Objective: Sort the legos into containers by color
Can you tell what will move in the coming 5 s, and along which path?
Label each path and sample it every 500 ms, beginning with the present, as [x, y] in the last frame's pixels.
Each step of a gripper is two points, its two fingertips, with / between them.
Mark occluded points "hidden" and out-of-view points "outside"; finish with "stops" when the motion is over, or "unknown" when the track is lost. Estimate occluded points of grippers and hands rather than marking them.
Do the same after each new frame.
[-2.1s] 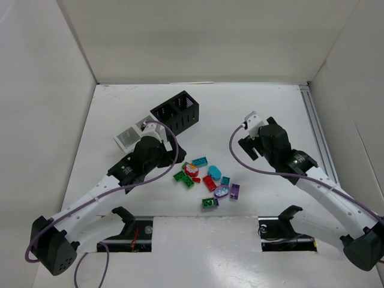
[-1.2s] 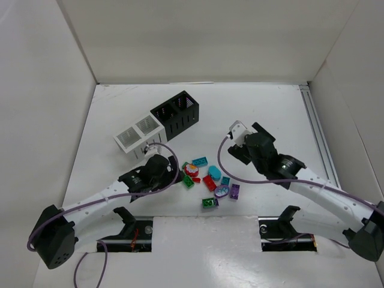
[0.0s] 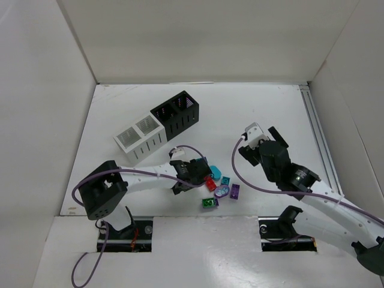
robot's left gripper: [181, 187]/[196, 181] [185, 186]/[194, 183] [188, 179]/[196, 178] [141, 131]/[147, 126] [131, 136]/[137, 131] [124, 145]/[140, 131] [128, 144]/[144, 129] [131, 151]/[147, 136] [130, 152]/[146, 137] [126, 153]/[142, 137] [118, 152]/[132, 136]
robot's right gripper: [253, 147]/[272, 134] [256, 147]/[276, 135] [256, 147]/[276, 135] [247, 150]/[264, 135] [227, 155]/[237, 135] [201, 167]/[198, 146] [181, 174]/[169, 157] [182, 182]/[170, 170] [180, 180]/[172, 171] [178, 180]/[173, 174] [144, 144]/[141, 136]

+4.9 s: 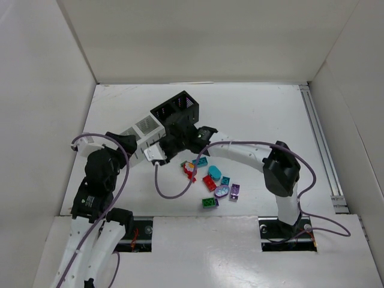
robot's left gripper: [120, 152]/[134, 136] [117, 155]/[130, 138] [117, 156]/[130, 139] [123, 156]/[139, 141] [146, 152]/[163, 143] [176, 168]/[198, 166] [180, 169]/[202, 170] [185, 169]/[198, 170] [184, 157]/[197, 156] [151, 129]/[163, 125] [144, 123]/[157, 119]
robot's right gripper: [155, 158]/[151, 150] [130, 137]/[128, 128] [128, 139]/[127, 129] [133, 141]/[132, 123] [214, 108]/[228, 90] [244, 133]/[260, 117] [252, 141]/[268, 125] [254, 142]/[270, 126] [253, 142]/[270, 126] [252, 142]/[268, 126] [250, 144]/[264, 127]

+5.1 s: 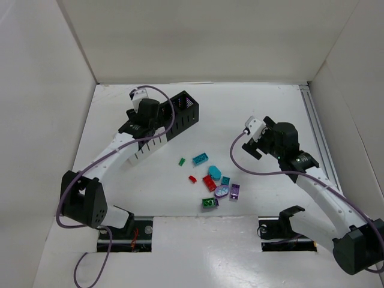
robot's left gripper: [143, 124]/[157, 119] [147, 125]/[169, 120] [173, 152]/[190, 155] [175, 159]/[187, 161] [184, 159]/[187, 160] [167, 132]/[170, 132] [124, 124]/[127, 122] [118, 133]/[137, 124] [153, 137]/[174, 133] [158, 154]/[178, 149] [157, 156]/[177, 150]
robot's right gripper: [250, 144]/[263, 127] [245, 147]/[257, 129] [243, 149]/[255, 131] [249, 148]/[262, 131] [250, 148]/[263, 131] [249, 146]/[263, 129] [247, 148]/[260, 130] [229, 161]/[236, 140] [210, 196]/[206, 174] [210, 212]/[204, 193] [209, 207]/[207, 200]

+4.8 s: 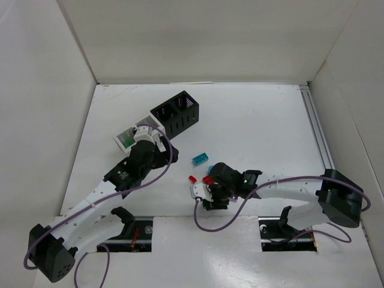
glossy green lego brick: [208, 203] hidden hidden [199, 164] [195, 164] [196, 160] [192, 132] [157, 121] [132, 130] [127, 137] [129, 140]
flat purple lego plate: hidden hidden hidden [196, 168] [191, 168] [189, 163] [168, 152] hidden hidden hidden hidden
robot's left gripper: [157, 156]/[177, 150] [155, 155]/[175, 148] [155, 157]/[173, 150] [177, 158]/[190, 166] [190, 161]/[196, 173] [191, 163]/[194, 168] [167, 154]/[172, 153] [144, 165]/[148, 161] stops
robot's right gripper: [210, 209]/[207, 199] [207, 204]/[206, 197] [203, 200]/[202, 192] [202, 171]/[202, 164] [194, 171]/[192, 163] [195, 167]/[193, 160] [197, 141]/[197, 133] [150, 117]/[152, 109] [129, 136]/[129, 128] [127, 139]/[128, 132] [128, 143]/[128, 129]

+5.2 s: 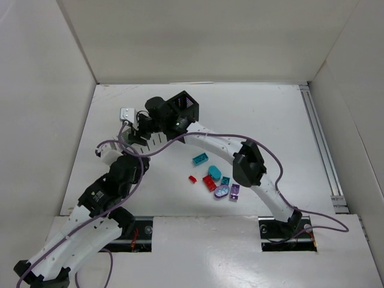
robot's left gripper: [142, 163]/[146, 159] [143, 155]/[148, 150] [156, 113]/[162, 109] [163, 109]/[169, 106] [160, 116]/[173, 110] [173, 132]/[192, 129] [185, 176]/[202, 178] [185, 182]/[199, 180] [187, 181]/[198, 178] [191, 181]/[195, 180] [172, 147]/[175, 146]
robot's right gripper: [128, 142]/[129, 127] [169, 117]/[175, 95] [231, 127]/[245, 108] [242, 129]/[257, 110] [245, 138]/[259, 120] [236, 151]/[247, 131] [241, 153]/[255, 135] [246, 155]/[261, 138] [250, 157]/[264, 140] [251, 157]/[266, 140] [246, 156]/[259, 138]

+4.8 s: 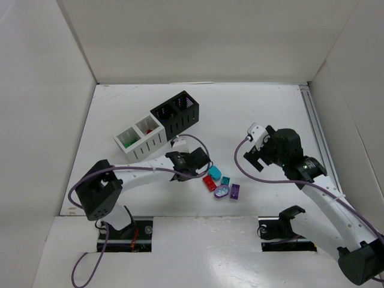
red rectangular lego brick: [209, 183] [209, 183] [209, 183] [209, 183] [209, 183] [209, 183] hidden hidden hidden hidden [187, 175]
robot's left gripper: [185, 174]/[189, 173] [151, 124]/[154, 123] [143, 127]/[155, 121] [152, 133]/[173, 125] [157, 151]/[177, 143] [153, 155]/[173, 146] [150, 158]/[170, 149] [150, 159]/[170, 150] [150, 159]/[170, 151] [149, 159]/[170, 151] [165, 161]/[183, 160]
robot's right gripper: [250, 157]/[264, 140] [240, 160]/[250, 141] [227, 171]/[233, 150] [209, 191]/[210, 169] [207, 188]/[214, 169] [206, 190]/[215, 173] [205, 196]/[213, 178] [208, 197]/[217, 181] [207, 196]/[215, 183] [208, 190]/[212, 184] [195, 182]/[195, 173]

